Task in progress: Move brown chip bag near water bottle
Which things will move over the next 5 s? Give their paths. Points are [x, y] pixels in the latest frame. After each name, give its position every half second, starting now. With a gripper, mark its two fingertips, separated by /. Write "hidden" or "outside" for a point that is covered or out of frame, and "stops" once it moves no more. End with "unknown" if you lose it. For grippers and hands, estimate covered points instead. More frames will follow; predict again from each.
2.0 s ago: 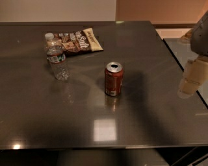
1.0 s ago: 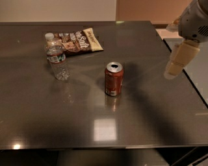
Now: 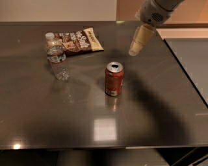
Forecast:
robot gripper: [132, 54]/[136, 16] [118, 51]/[125, 17] [107, 48]/[116, 18] [100, 46]/[110, 19] [97, 47]/[108, 20] [95, 47]/[106, 21] [91, 49]/[102, 24] [88, 52]/[97, 27] [86, 54]/[95, 30] [86, 53]/[93, 32] [86, 52]/[92, 34]

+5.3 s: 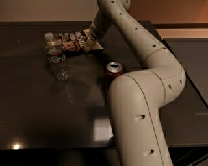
robot gripper: [85, 52]/[91, 36] [88, 47]/[91, 38] [89, 45]/[91, 39] [89, 45]/[91, 39] [89, 45]/[91, 39] [86, 48]/[91, 36] [83, 54]/[91, 32] [81, 56]/[90, 31] [80, 57]/[89, 31] [81, 55]/[88, 34] [83, 52]/[87, 37]

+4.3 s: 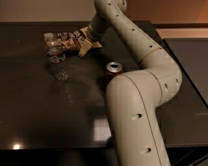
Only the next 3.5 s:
brown chip bag: [72, 42] [72, 42] [71, 42] [72, 44] [71, 46] [70, 49] [67, 52] [66, 53]
robot gripper: [80, 56]/[88, 32] [82, 53]/[88, 36] [85, 49]/[87, 40] [86, 47]/[87, 41] [86, 47]/[88, 43] [86, 49]/[87, 45] [83, 53]/[84, 48] [83, 54]/[84, 49]

